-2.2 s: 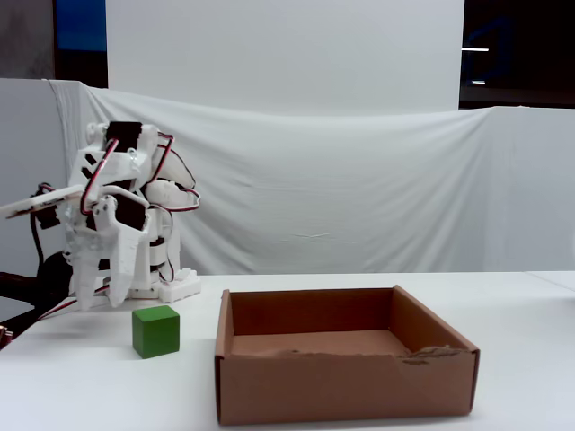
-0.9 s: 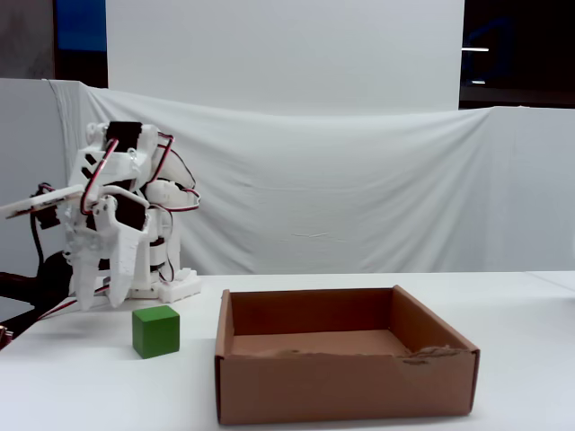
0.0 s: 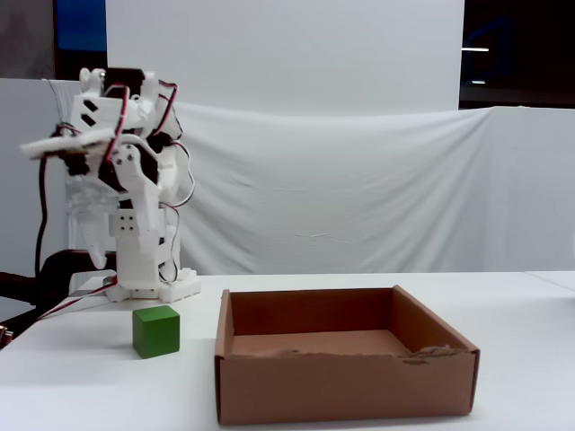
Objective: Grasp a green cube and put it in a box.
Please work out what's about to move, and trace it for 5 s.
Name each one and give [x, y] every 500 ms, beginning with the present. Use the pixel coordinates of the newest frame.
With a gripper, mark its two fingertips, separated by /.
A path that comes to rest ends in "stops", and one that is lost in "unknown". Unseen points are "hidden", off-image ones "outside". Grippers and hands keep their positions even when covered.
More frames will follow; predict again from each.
green cube: [156, 331] [156, 331] [156, 331] [157, 331] [157, 331] [157, 331] [157, 331] [157, 331] [162, 313] [184, 271] [227, 260]
white robot gripper: [100, 268]/[149, 261] [119, 284]/[173, 281] [126, 296]/[189, 289] [133, 321]/[194, 312] [133, 333]/[194, 323] [132, 335]/[193, 326] [133, 338]/[187, 330] [133, 340]/[183, 332] [139, 322]/[186, 315] [162, 279]/[207, 271] [206, 269]/[248, 258]

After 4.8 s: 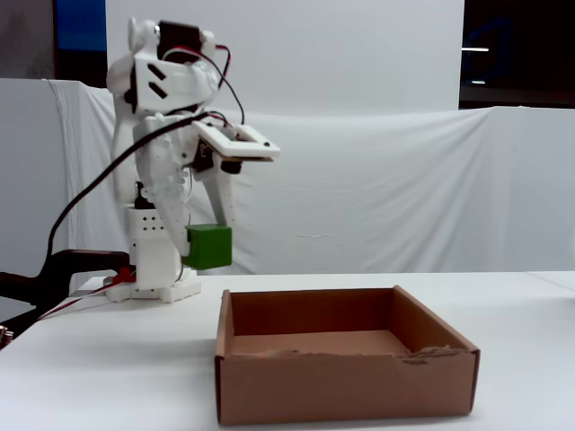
green cube: [207, 247] [258, 281] [276, 301] [273, 318] [271, 323] stops
white robot gripper: [185, 255]/[229, 244] [238, 291]/[277, 279] [258, 312]/[294, 298] [256, 330]/[291, 314] [219, 308]/[268, 295] [174, 277]/[239, 268] [135, 258]/[210, 252] [119, 286]/[177, 283] [107, 309]/[152, 307] stops

